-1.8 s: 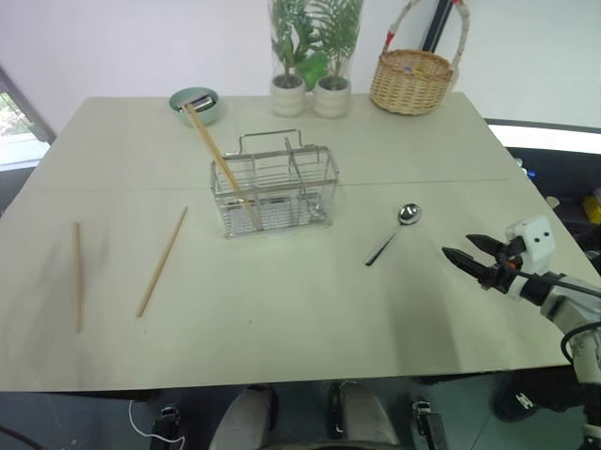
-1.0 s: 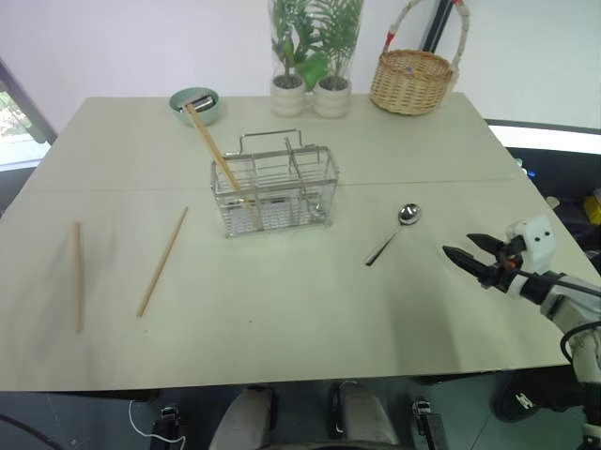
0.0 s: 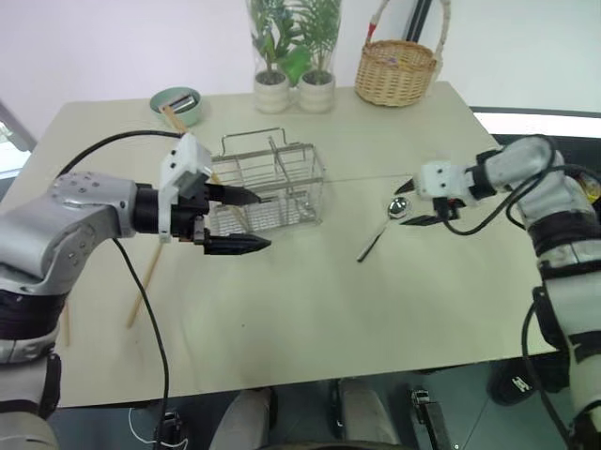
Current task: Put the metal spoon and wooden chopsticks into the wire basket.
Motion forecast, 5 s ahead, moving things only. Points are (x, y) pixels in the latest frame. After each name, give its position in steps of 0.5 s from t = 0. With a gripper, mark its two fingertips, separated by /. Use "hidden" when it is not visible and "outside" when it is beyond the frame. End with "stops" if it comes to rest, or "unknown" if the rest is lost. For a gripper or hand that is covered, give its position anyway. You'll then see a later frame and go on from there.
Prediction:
metal spoon: (384, 228) (379, 227) (373, 226) (366, 212) (346, 144) (315, 91) (296, 158) (294, 177) (296, 178) (300, 178) (301, 178)
wooden chopstick: (66, 289) hidden hidden hidden hidden (66, 285) (66, 286) (68, 284) (70, 283) (76, 279) (83, 275)
left gripper: (261, 200)/(272, 243) (266, 201)/(277, 244) (271, 202)/(282, 245) (269, 195)/(282, 239) (236, 170)/(255, 211) (208, 149)/(232, 188) (199, 143)/(227, 183) (138, 116)/(177, 144) (85, 165)/(103, 176) (68, 207)/(75, 212) (73, 223)/(79, 228)
right gripper: (394, 193)/(399, 223) (383, 204)/(390, 227) (371, 216)/(380, 230) (362, 210)/(368, 216) (344, 137)/(344, 146) (315, 81)/(309, 89) (300, 117)/(285, 127) (357, 90)/(338, 119) (374, 178)/(363, 214) (377, 233)/(368, 270) (382, 238)/(372, 274)

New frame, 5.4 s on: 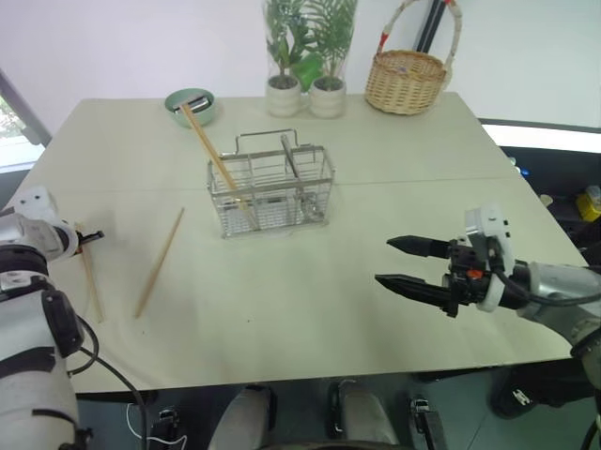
wooden chopstick: (89, 272) (82, 247) (67, 214) (153, 118) (226, 101) (237, 151) (238, 162) stops
wooden chopstick: (161, 262) (161, 262) (161, 262) (162, 262) (162, 262) (162, 262) (162, 262) (162, 262) (162, 263) (142, 222) (110, 152)
left gripper: (77, 236)/(82, 240) (69, 212)/(74, 216) (51, 170)/(57, 173) (138, 56)/(145, 59) (216, 31)/(229, 34) (177, 47)/(210, 50) (120, 81)/(150, 85) (167, 195)/(174, 200) (177, 223)/(183, 227) (143, 184)/(149, 188) (95, 113)/(102, 119)
right gripper: (386, 241)/(375, 277) (387, 234)/(376, 271) (389, 214)/(377, 252) (392, 203)/(378, 241) (395, 186)/(378, 223) (392, 174)/(375, 209) (383, 177)/(369, 212) (373, 189)/(361, 226) (369, 192)/(356, 229) stops

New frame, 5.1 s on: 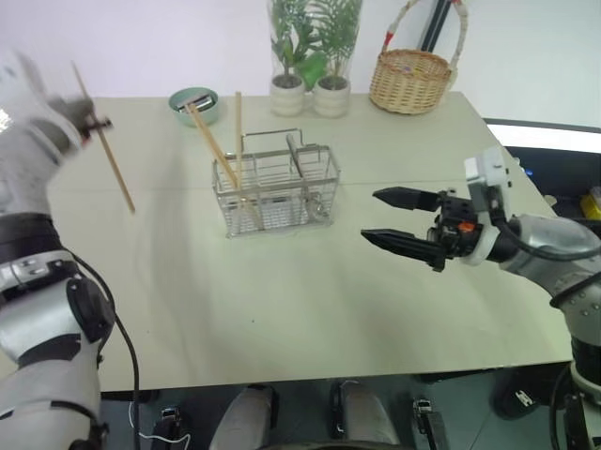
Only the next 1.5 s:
wooden chopstick: (103, 138) (174, 92) (242, 126) (249, 164)
left gripper: (85, 99)/(93, 105) (158, 46)/(165, 50) (229, 69)/(249, 74) (208, 69)/(246, 81)
right gripper: (373, 194)/(361, 233) (387, 172)/(371, 208) (397, 159)/(379, 194) (402, 155)/(383, 188)

